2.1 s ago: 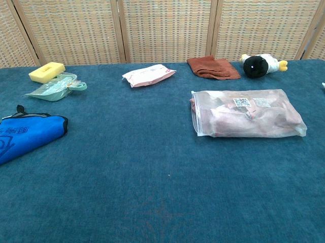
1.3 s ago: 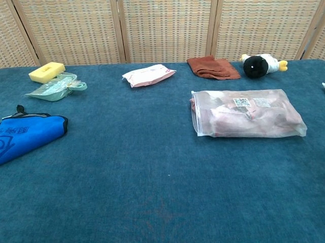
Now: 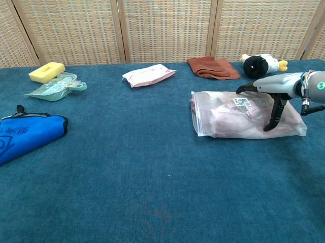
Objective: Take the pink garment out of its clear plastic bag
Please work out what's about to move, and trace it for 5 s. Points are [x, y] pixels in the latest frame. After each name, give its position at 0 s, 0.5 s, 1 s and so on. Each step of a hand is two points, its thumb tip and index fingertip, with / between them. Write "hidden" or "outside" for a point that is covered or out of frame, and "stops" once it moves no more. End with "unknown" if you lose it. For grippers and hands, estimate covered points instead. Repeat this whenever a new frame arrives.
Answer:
clear plastic bag: [247, 115] [247, 112] [216, 92] [156, 83] [125, 86] [114, 87] [111, 87] [113, 82] [115, 83] [113, 83] [117, 80]
pink floral garment: [250, 116] [249, 113] [218, 93] [160, 85] [128, 88] [116, 88] [114, 88] [116, 83] [118, 84] [116, 84] [120, 82]
left robot hand: outside outside outside [0, 63]/[19, 19] [37, 82]/[67, 36] [40, 84]/[77, 46] [38, 84]/[80, 47] [40, 83]/[75, 43] [42, 85]/[73, 44] [40, 83]/[79, 45] [44, 86]/[75, 44]
right robot hand: [265, 130]/[237, 93] [255, 117]/[247, 98] [226, 100]/[223, 77] [174, 91]/[170, 67] [144, 97]/[143, 73] [133, 98]/[133, 75] [131, 97]/[132, 74] [134, 92]/[135, 69] [136, 93]/[137, 69] [133, 92]/[134, 69] [137, 89]/[138, 66]

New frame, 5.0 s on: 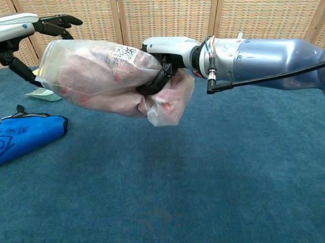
clear plastic bag: [117, 80] [112, 80] [114, 79] [116, 80] [118, 84] [124, 94] [134, 97] [142, 97] stops
pink floral garment: [120, 82] [115, 82] [116, 80] [117, 81] [120, 85] [126, 96] [136, 99] [143, 98] stops
left robot hand: [44, 86]/[75, 44] [40, 81]/[83, 44] [46, 80]/[87, 46] [56, 79]/[93, 51] [62, 80]/[95, 54] [73, 81]/[102, 55] [93, 74]/[116, 56] [103, 69]/[126, 55] [106, 68]/[129, 54] stops
right robot hand: [137, 89]/[138, 66] [133, 89]/[134, 66] [133, 87]/[135, 63] [134, 87]/[135, 64] [138, 92]/[136, 66] [160, 105]/[140, 69] [220, 111]/[182, 68] [240, 135]/[200, 115] [215, 144]/[174, 136] [201, 144]/[162, 138] [196, 146]/[161, 141]

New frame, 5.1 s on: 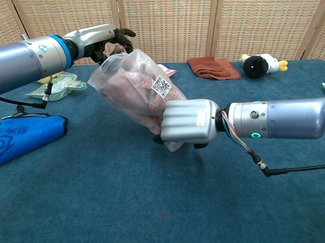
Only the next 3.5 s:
clear plastic bag: [144, 98] [145, 100] [143, 99] [177, 99] [220, 99] [236, 100] [217, 93] [223, 106]
pink floral garment: [144, 99] [142, 98] [140, 97] [101, 92] [52, 87] [43, 92] [45, 105] [45, 105]
left robot hand: [108, 68]/[130, 55] [110, 70]/[127, 55] [107, 70]/[124, 54] [60, 53]/[74, 37] [2, 32]/[12, 16] outside outside outside
right robot hand: [194, 146]/[161, 142] [182, 146]/[170, 145] [179, 144]/[172, 145] [217, 126]/[210, 127] [265, 104]/[259, 105] [280, 104]/[275, 105] [307, 57]/[267, 53] outside

